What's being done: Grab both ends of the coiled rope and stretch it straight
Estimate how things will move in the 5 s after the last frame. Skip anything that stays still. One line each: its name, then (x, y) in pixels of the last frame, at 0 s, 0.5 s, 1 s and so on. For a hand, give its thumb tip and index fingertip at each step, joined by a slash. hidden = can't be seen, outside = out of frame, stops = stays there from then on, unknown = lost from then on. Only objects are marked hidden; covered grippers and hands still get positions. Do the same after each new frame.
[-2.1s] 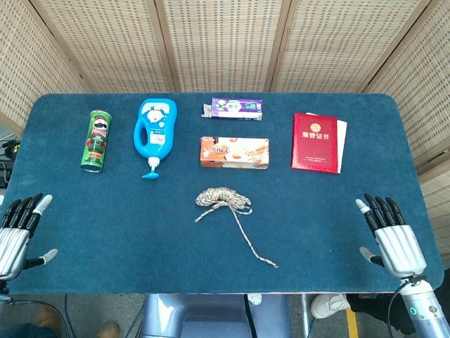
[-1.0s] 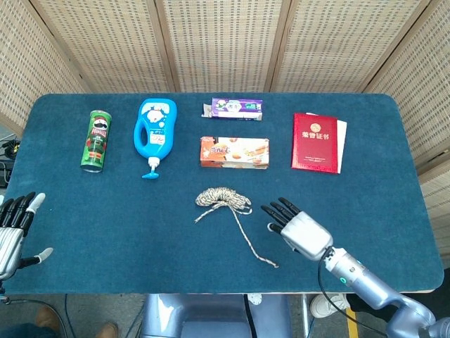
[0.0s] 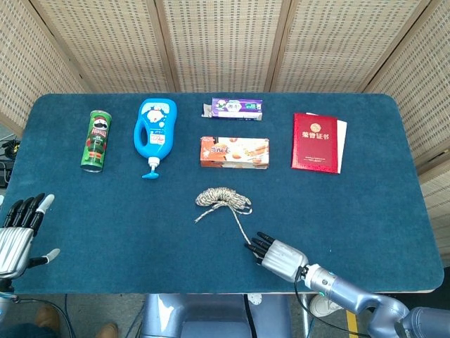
left robot hand: (58, 250)/(53, 196) (59, 250)/(53, 196) (57, 250)/(51, 196) (56, 251)/(50, 196) (57, 251)/(51, 197) (59, 252)/(54, 197) (60, 252)/(55, 198) (60, 252)/(56, 199) (78, 245)/(80, 195) (132, 229)/(147, 196) (175, 225)/(186, 208)
right robot hand: (266, 265)/(257, 262) (274, 258)/(267, 255) (282, 244)/(275, 238) (282, 238)/(273, 228) (279, 238)/(271, 228) (281, 238)/(276, 231) (281, 238)/(278, 233) (281, 237)/(281, 234) (283, 236)/(282, 233) stops

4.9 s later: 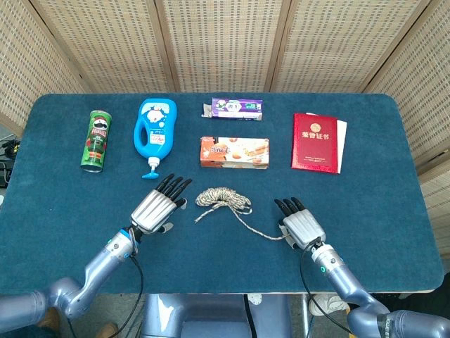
left robot hand: (172, 225)/(184, 207) (187, 225)/(193, 211) (197, 225)/(202, 212) (198, 224)/(200, 214) (199, 224)/(200, 215) (196, 221)/(197, 213) (195, 217)/(196, 211) (193, 215)/(193, 210) stops

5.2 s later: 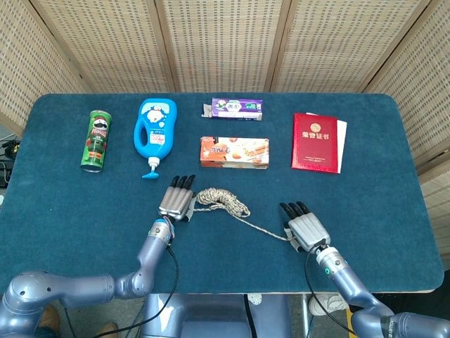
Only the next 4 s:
left robot hand: (193, 211)/(192, 208) (175, 201)/(175, 198) (151, 194)/(151, 191) (135, 195)/(134, 192) (127, 195)/(127, 192) (120, 195)/(119, 192) (117, 197)/(117, 190) (111, 200)/(109, 171) (101, 200)/(95, 148)
right robot hand: (291, 241)/(290, 237) (298, 230)/(298, 226) (314, 216)/(313, 213) (328, 210)/(327, 206) (333, 208)/(332, 205) (335, 208)/(334, 204) (334, 209)/(332, 200) (334, 211)/(330, 182) (334, 211)/(330, 165)

